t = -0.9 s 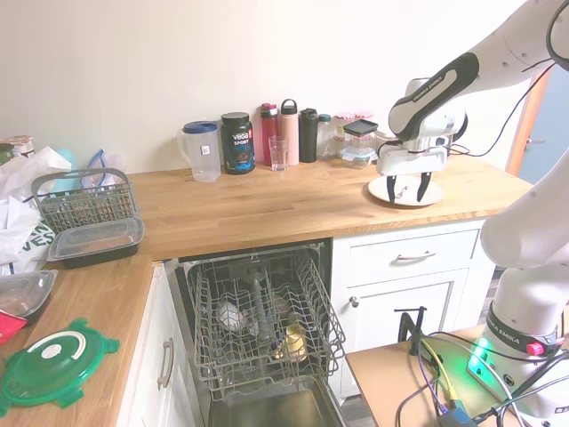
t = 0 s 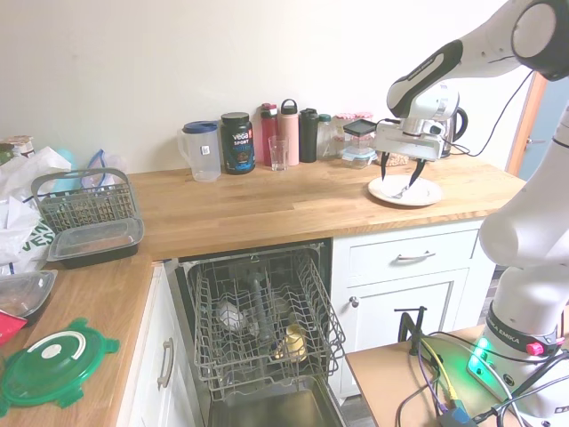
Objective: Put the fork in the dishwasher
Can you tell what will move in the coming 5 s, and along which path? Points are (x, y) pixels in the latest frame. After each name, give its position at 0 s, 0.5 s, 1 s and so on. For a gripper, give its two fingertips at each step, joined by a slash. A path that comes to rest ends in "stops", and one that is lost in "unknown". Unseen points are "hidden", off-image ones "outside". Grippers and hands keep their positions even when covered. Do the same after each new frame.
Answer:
metal fork: (404, 190) (404, 190) (404, 190) (404, 190) (403, 190) (413, 185) (438, 163) (414, 170) (363, 215) (328, 240) (315, 255)
robot gripper: (383, 180)/(409, 187) (388, 183)/(413, 189) (392, 187)/(416, 190) (398, 188)/(413, 191) (403, 189)/(408, 190) (414, 183)/(419, 184) (439, 159)/(443, 160) (411, 164)/(416, 163) (356, 205)/(361, 202) (320, 231)/(325, 228) (307, 248)/(311, 245)

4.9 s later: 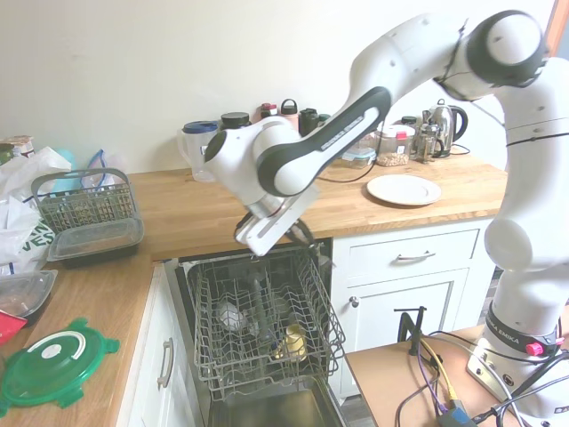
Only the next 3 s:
metal fork: (317, 254) (303, 266) (288, 279) (274, 291) stops
robot gripper: (309, 246)/(313, 243) (294, 261)/(298, 257) (280, 275)/(284, 271) (267, 288)/(270, 285) stops

